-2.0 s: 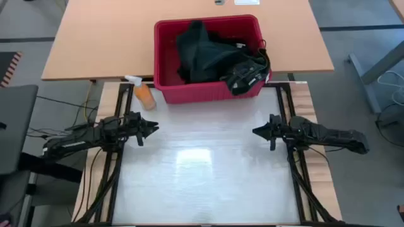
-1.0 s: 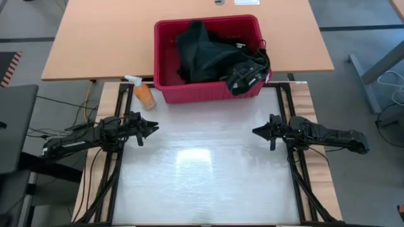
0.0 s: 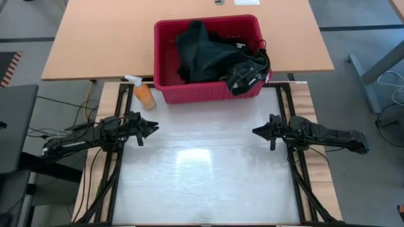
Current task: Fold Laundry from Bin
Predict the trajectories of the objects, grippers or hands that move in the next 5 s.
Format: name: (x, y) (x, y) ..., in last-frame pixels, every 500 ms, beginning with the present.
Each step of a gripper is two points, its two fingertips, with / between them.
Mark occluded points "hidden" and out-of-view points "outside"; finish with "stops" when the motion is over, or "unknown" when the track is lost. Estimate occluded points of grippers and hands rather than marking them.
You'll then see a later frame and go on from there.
dark blue jeans: (218, 59) (218, 59) (218, 59) (218, 59) (218, 59) (217, 58) (217, 58) (214, 55) (231, 52) (234, 87) (217, 110)
left gripper: (158, 123)/(159, 128) (157, 119)/(158, 124) (156, 116)/(157, 120) (159, 115)/(159, 120) (170, 119)/(170, 125) (174, 118)/(175, 126) (174, 115)/(176, 126) stops
right gripper: (252, 130)/(252, 132) (255, 123)/(255, 125) (257, 116)/(257, 118) (264, 105)/(263, 108) (260, 90)/(256, 98) (254, 78)/(249, 87) (246, 68)/(242, 77) (241, 59)/(239, 63) (274, 45)/(272, 48) (279, 91)/(279, 94) (232, 152)/(234, 154)

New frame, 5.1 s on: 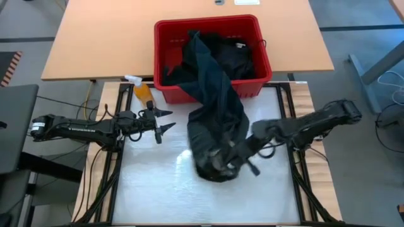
dark blue jeans: (213, 113) (211, 117) (209, 120) (208, 123) (208, 124) (208, 124) (207, 122) (197, 129) (182, 143) stops
left gripper: (173, 112)/(176, 123) (174, 115)/(176, 126) (174, 119)/(176, 129) (177, 130)/(176, 141) (184, 151)/(181, 163) (184, 162)/(181, 169) (185, 160)/(184, 162) (167, 172)/(166, 173) (136, 197)/(134, 199) (143, 189)/(141, 191) (149, 182)/(148, 183)
right gripper: (221, 164)/(223, 166) (221, 164)/(225, 169) (220, 165)/(227, 171) (223, 139)/(229, 147) (218, 115)/(223, 125) (218, 109)/(222, 118) (214, 108)/(216, 113) (217, 122)/(218, 125) (227, 146)/(228, 148) (220, 138)/(221, 143) (222, 110)/(219, 115)

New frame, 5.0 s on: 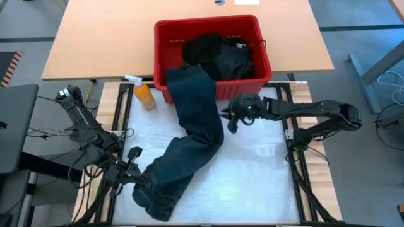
dark blue jeans: (183, 143) (183, 142) (183, 142) (184, 141) (201, 129) (222, 131) (213, 149) (205, 162) (203, 160) (199, 160) (193, 161)
left gripper: (149, 182)/(148, 183) (149, 182)/(149, 183) (150, 182)/(149, 183) (150, 182)/(150, 183) (151, 182)/(150, 183) (153, 174)/(153, 176) (151, 170)/(151, 174) (154, 156)/(153, 159) (153, 146)/(153, 149) (144, 149)/(143, 151) (133, 151)/(131, 153)
right gripper: (222, 110)/(219, 115) (217, 105)/(215, 109) (213, 100)/(211, 103) (208, 95)/(208, 97) (242, 71)/(242, 74) (273, 82)/(272, 84) (253, 125)/(253, 128) (244, 142)/(245, 145) (247, 140)/(249, 148) (247, 127)/(253, 135) (254, 121)/(259, 130)

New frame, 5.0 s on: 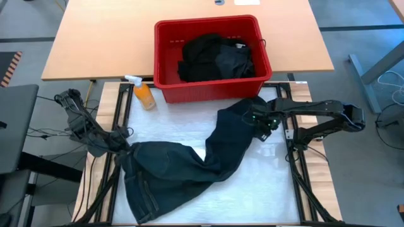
right gripper: (254, 121)/(259, 130) (250, 117)/(255, 126) (249, 118)/(253, 125) (250, 120)/(252, 124) (250, 121)/(252, 124) (250, 122)/(252, 125) (255, 119)/(257, 122) (267, 109)/(269, 112) (266, 114)/(268, 117) (268, 110)/(270, 113) (269, 107)/(271, 110)

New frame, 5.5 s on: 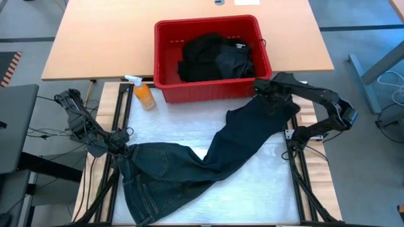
dark blue jeans: (199, 158) (200, 158) (201, 159) (200, 158) (199, 158) (194, 154) (199, 149) (206, 151) stops
left gripper: (131, 153)/(129, 155) (131, 161)/(129, 162) (135, 169)/(133, 171) (134, 167)/(132, 169) (134, 167)/(132, 169) (136, 166)/(135, 167) (137, 167)/(135, 170) (140, 176)/(135, 181) (146, 175)/(137, 184) (148, 168)/(140, 179) (147, 158)/(140, 169)
right gripper: (271, 103)/(273, 106) (270, 104)/(274, 111) (250, 123)/(255, 133) (223, 149)/(228, 159) (214, 157)/(217, 161) (209, 129)/(210, 133) (212, 129)/(212, 132) (213, 154)/(213, 156) stops

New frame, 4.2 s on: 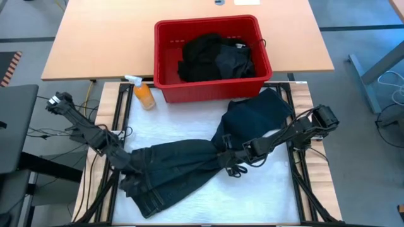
dark blue jeans: (206, 151) (206, 151) (206, 151) (206, 151) (206, 151) (206, 151) (206, 151) (206, 146) (206, 140) stops
left gripper: (146, 171)/(138, 182) (148, 166)/(141, 178) (146, 152)/(140, 163) (146, 151)/(140, 161) (146, 149)/(140, 160) (146, 149)/(141, 157) (145, 149)/(142, 155) (141, 143)/(138, 147) (136, 136)/(133, 140) (144, 146)/(140, 151) (151, 155)/(144, 162)
right gripper: (215, 158)/(216, 160) (215, 157)/(216, 160) (215, 156)/(215, 158) (214, 155)/(215, 158) (214, 155)/(215, 158) (214, 155)/(215, 158) (214, 155)/(215, 158) (217, 146)/(218, 149) (221, 137)/(222, 140) (217, 139)/(218, 142) (216, 141)/(216, 143)

